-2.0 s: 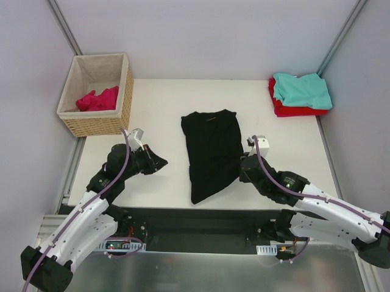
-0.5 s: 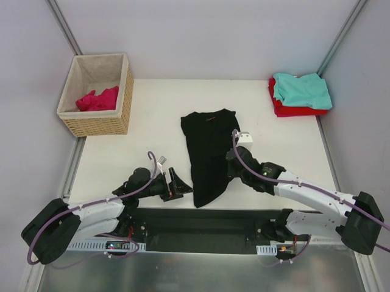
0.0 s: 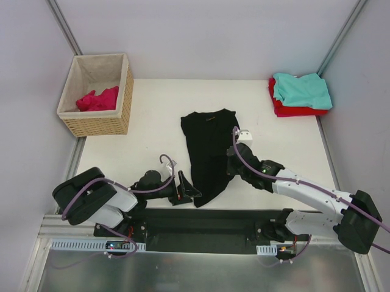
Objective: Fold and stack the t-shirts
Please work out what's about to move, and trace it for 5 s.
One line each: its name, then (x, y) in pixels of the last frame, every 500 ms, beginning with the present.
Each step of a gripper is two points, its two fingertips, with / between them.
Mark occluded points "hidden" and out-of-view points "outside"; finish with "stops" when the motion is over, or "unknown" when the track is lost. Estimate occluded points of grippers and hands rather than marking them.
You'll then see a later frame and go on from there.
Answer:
black t-shirt with blue and white print: (211, 153) (211, 153) (211, 153) (211, 152) (210, 150) (210, 147) (211, 143) (211, 139) (211, 135) (211, 129) (211, 123)
robot's left gripper: (192, 199)/(201, 193) (197, 204)/(205, 199) (200, 205)/(206, 200) (200, 202)/(201, 201) (198, 196)/(198, 196) (194, 175)/(194, 175) (192, 178)/(193, 178) (191, 164)/(192, 164) (192, 145)/(192, 145) (190, 125)/(191, 124) (189, 109)/(189, 109)
robot's right gripper: (228, 163)/(228, 163) (229, 162)/(229, 162) (227, 161)/(227, 161) (228, 161)/(228, 161) (228, 161)/(228, 161) (230, 158)/(230, 158) (238, 155)/(238, 155) (239, 153)/(239, 153) (239, 140)/(239, 140) (237, 123)/(237, 123) (232, 112)/(232, 112)

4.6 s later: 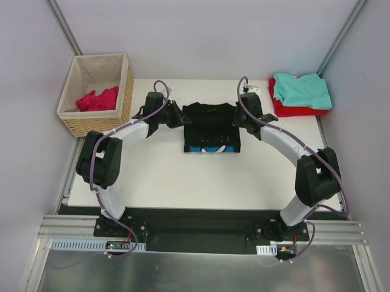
black t-shirt with blue and white print: (211, 128) (210, 121) (209, 115) (208, 110) (208, 124) (206, 142) (205, 148) (206, 143) (209, 140) (208, 136) (204, 134)
robot's left gripper: (190, 121)/(191, 120) (189, 107)/(189, 106) (190, 94)/(191, 93) (186, 122)/(187, 122) (184, 158)/(184, 158) (181, 177)/(182, 177) (179, 162)/(180, 162) (178, 144)/(179, 144) (187, 127)/(188, 127) (187, 127)/(188, 126) (182, 122)/(185, 121)
robot's right gripper: (236, 119)/(236, 119) (232, 110)/(232, 110) (234, 98)/(234, 98) (234, 121)/(234, 121) (233, 156)/(233, 156) (234, 184)/(234, 184) (235, 160)/(235, 160) (235, 139)/(235, 139) (239, 129)/(239, 129) (231, 120)/(231, 120) (215, 114)/(232, 116)

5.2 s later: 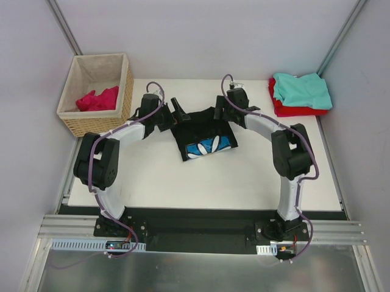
robot's left gripper: (175, 124)/(189, 117) (180, 111)/(194, 104) (191, 131)/(202, 123) (188, 148)/(199, 140) (188, 148)/(199, 140) (188, 149)/(198, 141) (187, 150)/(198, 142) (188, 150)/(199, 143) (187, 144)/(199, 137) (186, 125)/(199, 120) (186, 127)/(198, 120)
robot's right gripper: (217, 114)/(235, 116) (212, 103)/(232, 104) (213, 126)/(232, 127) (207, 109)/(225, 111) (207, 114)/(224, 117) (208, 115)/(226, 118) (200, 113)/(217, 116) (200, 104)/(216, 108) (208, 103)/(227, 106) (210, 124)/(230, 126) (207, 129)/(226, 131)

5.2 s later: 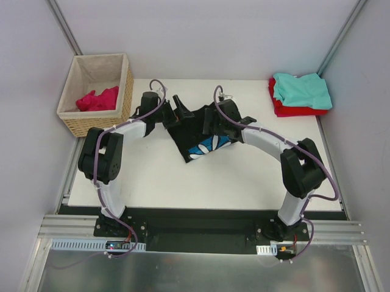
black t-shirt with blue and white print: (202, 131) (201, 131) (201, 131) (201, 131) (201, 131) (201, 131) (201, 131) (201, 131) (201, 131) (201, 131) (190, 135)
folded teal t-shirt: (302, 91) (302, 91) (302, 91) (302, 91) (302, 91) (302, 91) (302, 91) (301, 92) (295, 96) (270, 106) (247, 119)
folded red t-shirt: (297, 97) (297, 97) (297, 97) (297, 97) (297, 97) (297, 97) (297, 97) (297, 97) (291, 101) (268, 112) (245, 124)
robot's left gripper: (181, 122)/(193, 114) (178, 122)/(190, 114) (178, 124)/(189, 116) (180, 110)/(191, 104) (196, 142)/(208, 136) (196, 151)/(207, 145) (196, 149)/(207, 144) (196, 150)/(207, 146) (194, 152)/(205, 148) (188, 156)/(199, 152) (180, 159)/(190, 158)
robot's right gripper: (205, 129)/(223, 131) (207, 132)/(225, 135) (210, 139)/(228, 142) (210, 125)/(229, 127) (237, 118)/(257, 123) (272, 85)/(289, 94) (282, 89)/(297, 99) (272, 93)/(285, 103) (268, 95)/(280, 106) (240, 107)/(252, 119) (213, 125)/(227, 134)

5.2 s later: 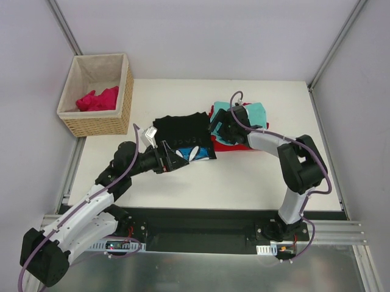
black t-shirt with blue and white print: (185, 137) (185, 137) (185, 137) (185, 137) (185, 137) (185, 137) (185, 138) (183, 141) (175, 151) (171, 153) (171, 153)
robot's left gripper: (178, 163)/(188, 161) (177, 162)/(190, 158) (159, 168)/(172, 160) (155, 172)/(166, 161) (157, 162)/(165, 150) (162, 157)/(167, 148) (165, 156)/(165, 154) (164, 161)/(164, 161) (154, 169)/(154, 169) (150, 173)/(150, 173) (150, 173)/(150, 172)
robot's right gripper: (208, 128)/(222, 137) (218, 119)/(236, 126) (222, 112)/(242, 118) (225, 120)/(245, 125) (232, 120)/(252, 125) (235, 122)/(255, 128) (236, 124)/(256, 129) (231, 125)/(250, 130) (193, 123)/(207, 126) (182, 129)/(194, 132) (186, 126)/(199, 130)

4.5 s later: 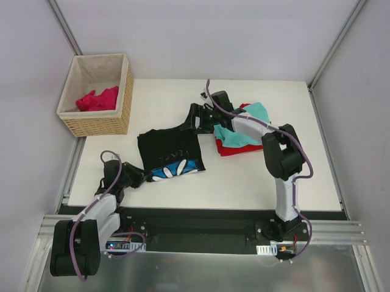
black t-shirt with blue and white print: (171, 153) (171, 153) (171, 153) (170, 153) (169, 153) (172, 138) (191, 123) (222, 116) (239, 113) (245, 113) (242, 120)
robot's left gripper: (150, 173)/(150, 173) (150, 173)/(150, 172) (149, 173)/(150, 173) (148, 173)/(149, 173) (148, 173)/(148, 173) (146, 157)/(146, 157) (170, 135)/(170, 134) (203, 125)/(203, 125) (225, 129)/(225, 128) (230, 130)/(230, 130) (223, 140)/(223, 140)
robot's right gripper: (182, 129)/(194, 132) (186, 126)/(199, 130) (185, 126)/(197, 131) (180, 129)/(191, 132) (185, 134)/(185, 134) (186, 120)/(186, 121) (213, 96)/(214, 96) (242, 92)/(242, 92) (253, 89)/(254, 90) (260, 89)/(260, 89) (258, 99)/(258, 99)

